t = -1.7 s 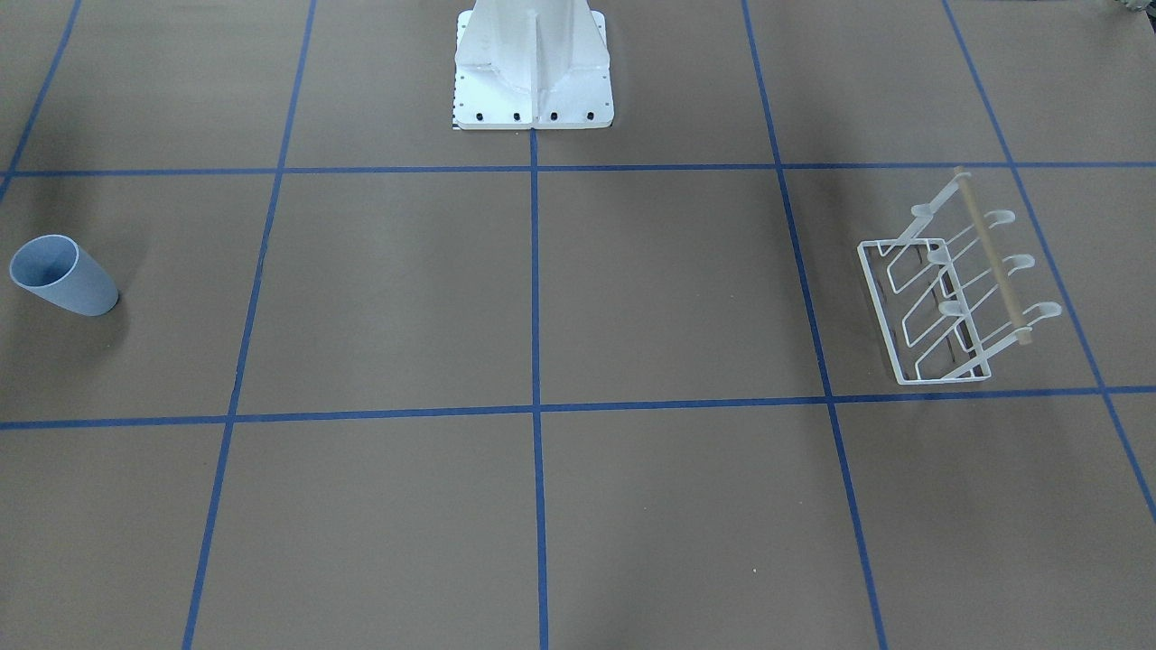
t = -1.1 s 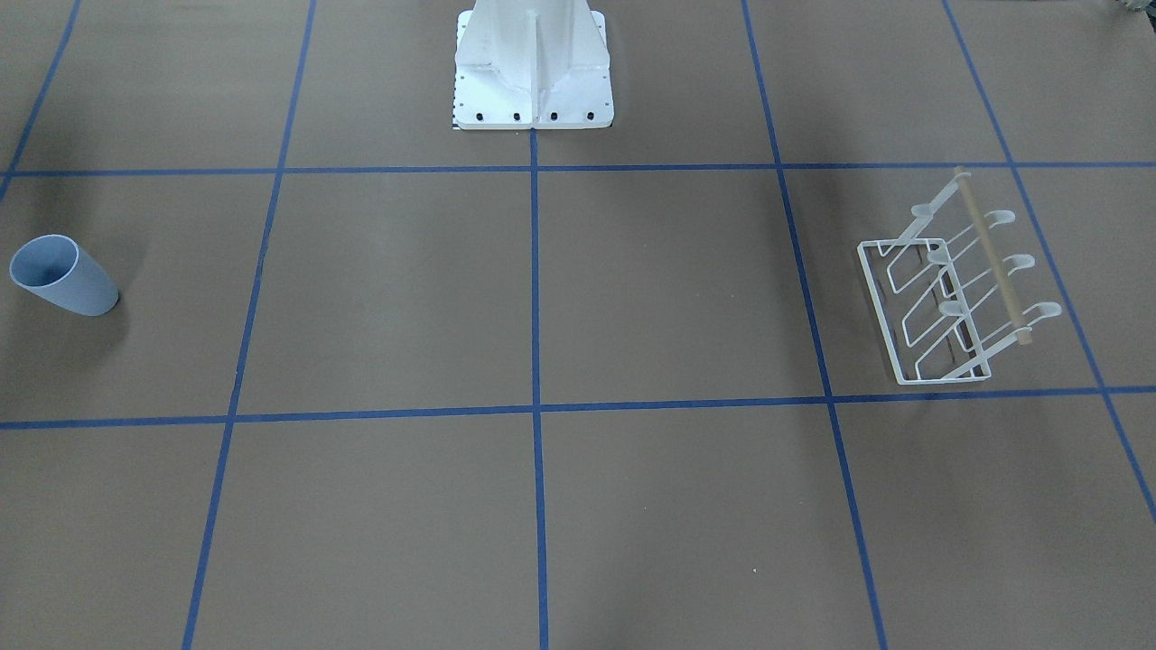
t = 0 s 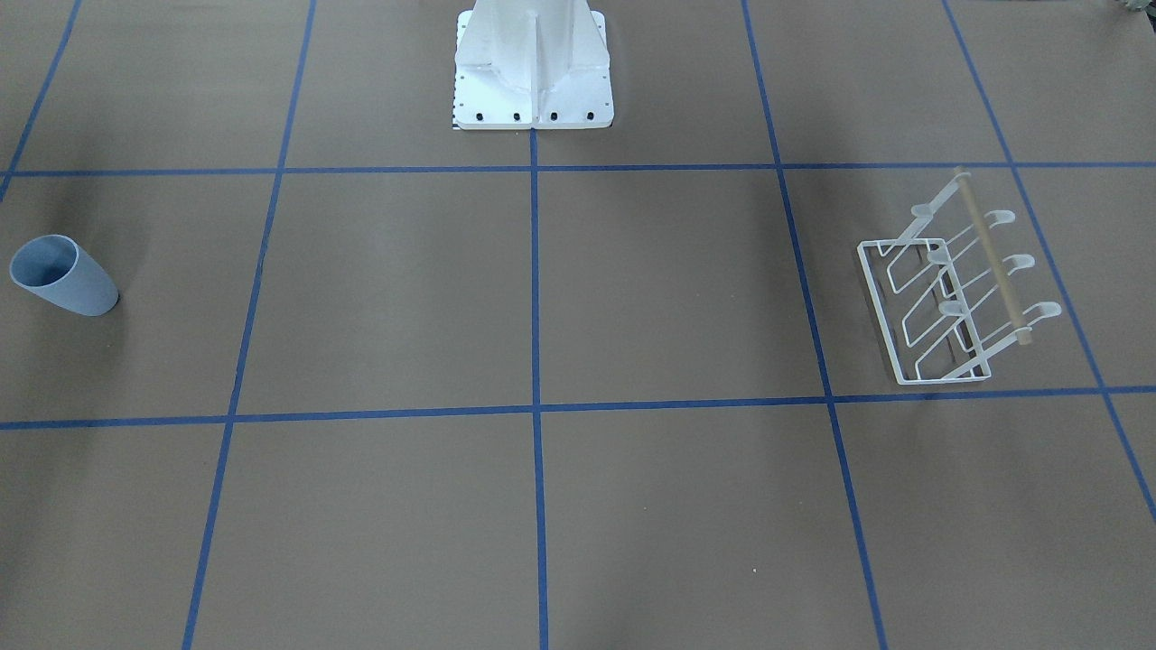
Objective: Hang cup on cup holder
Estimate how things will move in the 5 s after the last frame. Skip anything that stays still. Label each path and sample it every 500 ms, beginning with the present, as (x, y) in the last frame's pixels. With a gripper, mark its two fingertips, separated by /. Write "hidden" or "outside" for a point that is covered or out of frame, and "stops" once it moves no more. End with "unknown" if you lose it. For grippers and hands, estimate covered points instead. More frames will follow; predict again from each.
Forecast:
light blue cup: (65, 276) (65, 276) (65, 276) (70, 280) (80, 289) (101, 290) (172, 255) (243, 220) (351, 141) (462, 58) hidden
robot's left gripper: outside outside outside outside outside outside outside/(1149, 207) (1019, 208)/(983, 166) (851, 142)/(828, 88) (722, 82)/(711, 17) (675, 46)/outside
robot's right gripper: outside (6, 272)/outside (37, 271)/outside (27, 285)/(12, 292) (23, 287)/(20, 289) (48, 301)/(44, 303) (103, 281)/(100, 284) (189, 230)/(187, 233) (290, 163)/(288, 167) (418, 91)/(418, 95) (501, 8)/(501, 12)

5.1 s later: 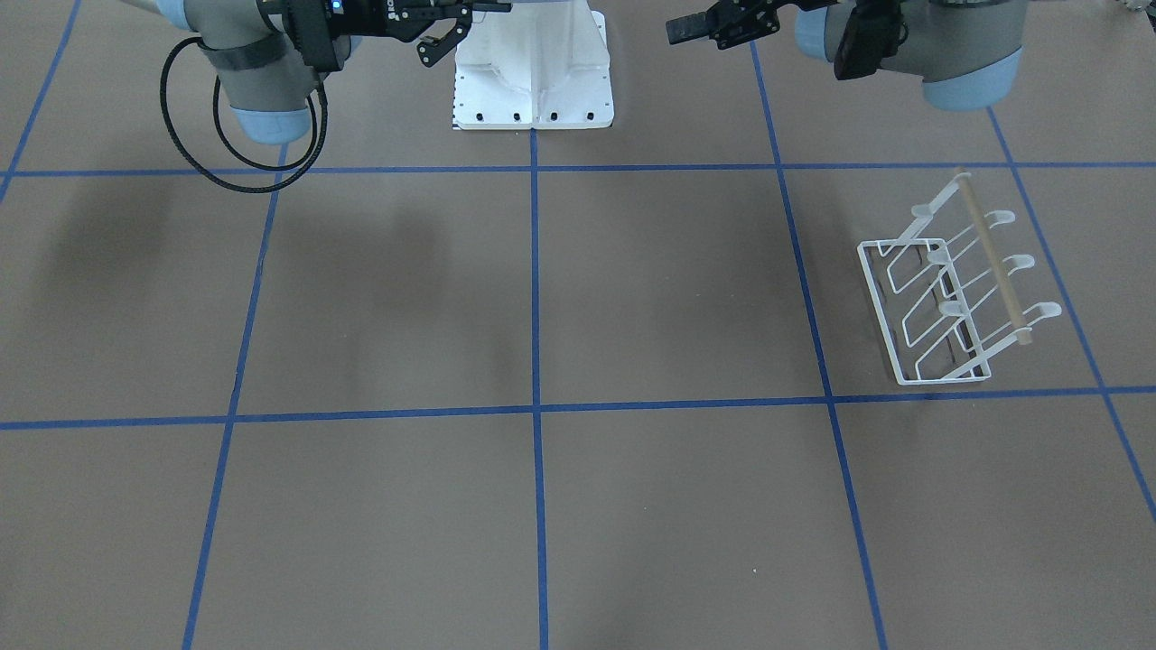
light blue cup: hidden hidden (589, 0) (592, 0) (597, 1) (602, 2) (644, 39) (711, 99) (788, 156) (884, 206) (923, 227)
robot's left gripper: (669, 42)/outside (652, 30)/outside (642, 19)/outside (636, 12)/outside outside (636, 1)/outside (664, 40)/outside (729, 113)/(714, 70) (836, 164)/(811, 127) (934, 206)/(897, 176) (1006, 226)/(958, 205)
robot's right gripper: outside/(515, 3) outside/(536, 0) (551, 8)/(551, 12) (553, 10)/(553, 15) (551, 5)/(551, 24) outside/(518, 78) (469, 104)/(450, 179) (369, 243)/(325, 290) (233, 328)/(168, 353) (88, 354)/(1, 373) outside

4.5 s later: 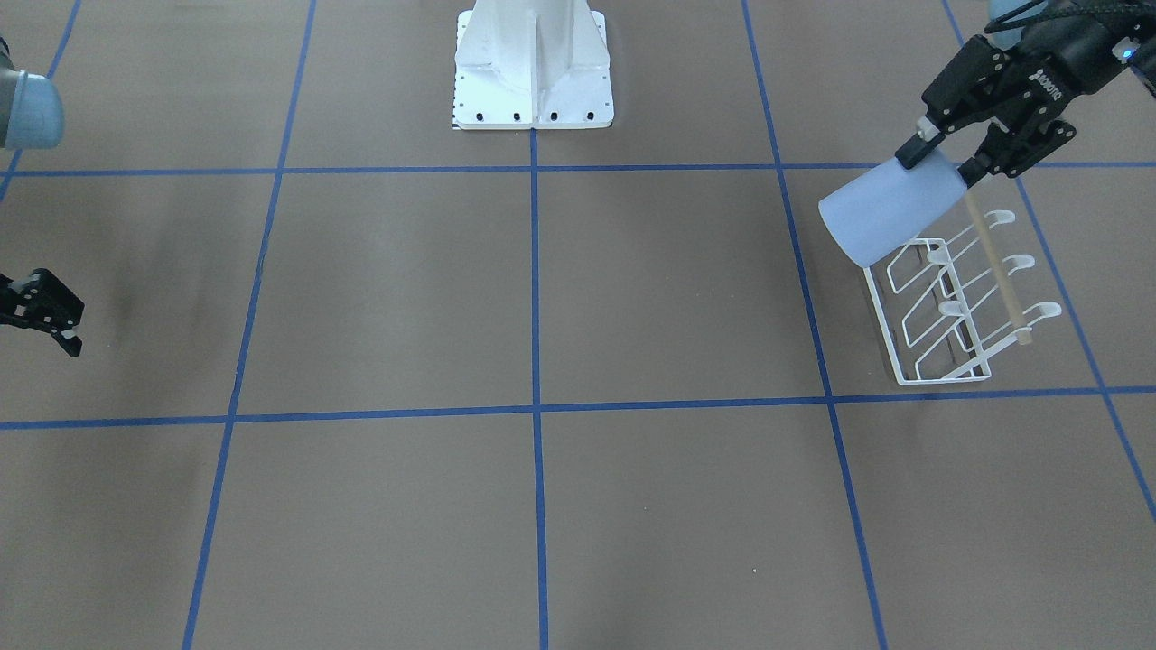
light blue cup: (890, 209) (926, 229) (961, 248) (989, 267) (982, 289) (976, 310) (948, 325) (939, 335) (931, 336) stops
robot's left gripper: (939, 207)/(902, 178) (1011, 228)/(962, 207) (1064, 238)/(1003, 231) (1033, 256)/(972, 252) (1015, 275)/(956, 271) (1021, 300)/(962, 299) (986, 321)/(930, 319) (979, 329)/(925, 327) (979, 336)/(923, 334) (1004, 328)/(926, 324) outside/(1097, 310)
robot's right gripper: (79, 354)/outside outside outside outside outside outside outside outside outside outside outside

